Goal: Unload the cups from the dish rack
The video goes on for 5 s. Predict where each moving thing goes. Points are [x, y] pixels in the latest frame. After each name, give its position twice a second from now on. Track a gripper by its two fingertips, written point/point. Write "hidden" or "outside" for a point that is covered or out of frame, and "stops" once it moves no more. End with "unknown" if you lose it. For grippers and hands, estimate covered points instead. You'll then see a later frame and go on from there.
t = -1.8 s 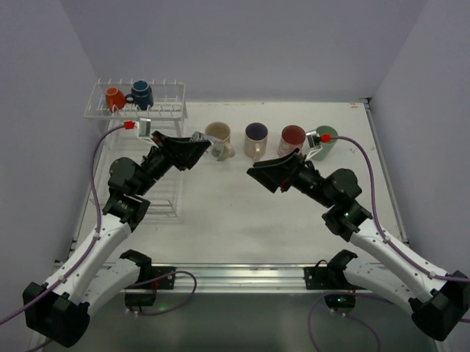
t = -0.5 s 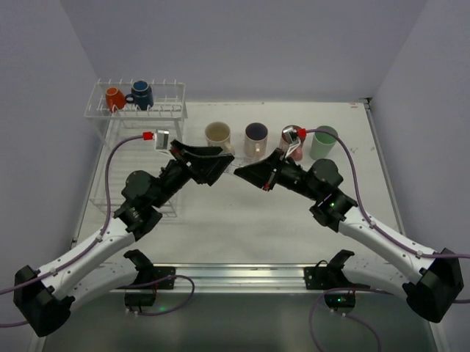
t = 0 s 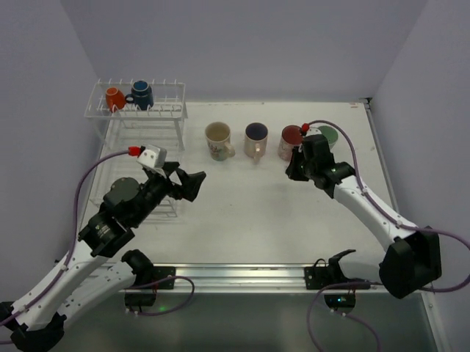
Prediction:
dark blue mug: [140, 95] [140, 95] [140, 95] hidden hidden hidden [140, 95] [140, 95] [141, 92] [175, 112] [220, 149]
robot's left gripper: [181, 163]/[205, 173] [176, 172]/[201, 184] [173, 170]/[199, 181] [160, 134]/[190, 137] [138, 85]/[168, 79] [126, 92]/[153, 86] [129, 86]/[155, 82] [134, 89]/[154, 87] [124, 80]/[145, 76] [166, 103]/[178, 103] [215, 138]/[218, 142]
robot's right gripper: [289, 171]/[290, 171] [307, 176]/[308, 176] [301, 172]/[315, 174] [293, 158]/[315, 159] [281, 175]/[298, 173] [276, 179]/[292, 174] [273, 180]/[289, 175] [273, 180]/[289, 175] [266, 178]/[280, 174] [256, 164]/[261, 159] [235, 164]/[236, 157]

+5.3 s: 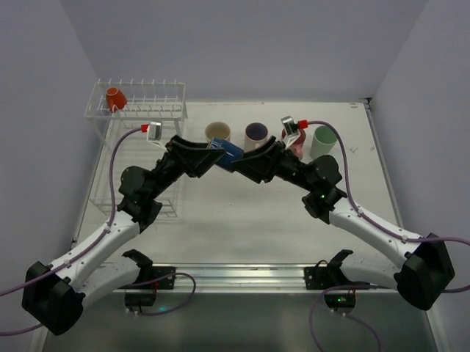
dark blue mug: [226, 155] [230, 161] [268, 179] [278, 180] stops
robot's left gripper: [222, 144]/[224, 149] [220, 145]/[227, 152] [167, 151]/[193, 157] [157, 164]/[185, 169] [156, 163]/[184, 169] [159, 157]/[187, 161] [113, 83]/[145, 74] [90, 89]/[118, 79] [102, 93]/[128, 87] [108, 97]/[131, 93] [108, 94]/[125, 91]
robot's right gripper: [230, 164]/[231, 159] [229, 164]/[229, 163] [261, 180]/[263, 180] [277, 180]/[278, 180] [273, 182]/[275, 182] [265, 173]/[285, 169] [263, 175]/[283, 170] [259, 182]/[277, 177] stops

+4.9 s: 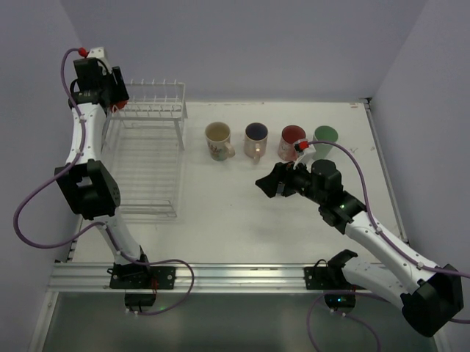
small orange cup: [115, 99] [113, 79] [191, 134] [217, 165] [220, 164] [225, 169] [237, 178] [253, 187] stops
robot's left gripper: [109, 95]/[126, 92] [103, 70]/[121, 64] [192, 123]/[200, 126] [220, 152]/[222, 156] [225, 153]/[226, 156] [228, 157]/[229, 160] [203, 141]/[216, 147] [177, 162]/[204, 169] [167, 170]/[194, 179] [165, 170]/[192, 179] [161, 166]/[188, 174]
robot's right gripper: [257, 181]/[274, 176] [257, 180]/[274, 175] [248, 178]/[255, 171] [229, 178]/[233, 171] [221, 179]/[224, 172] [221, 173]/[221, 173] [234, 182]/[234, 181] [246, 189]/[247, 189] [246, 192]/[247, 191] [240, 194]/[251, 187] [250, 171]/[274, 159]

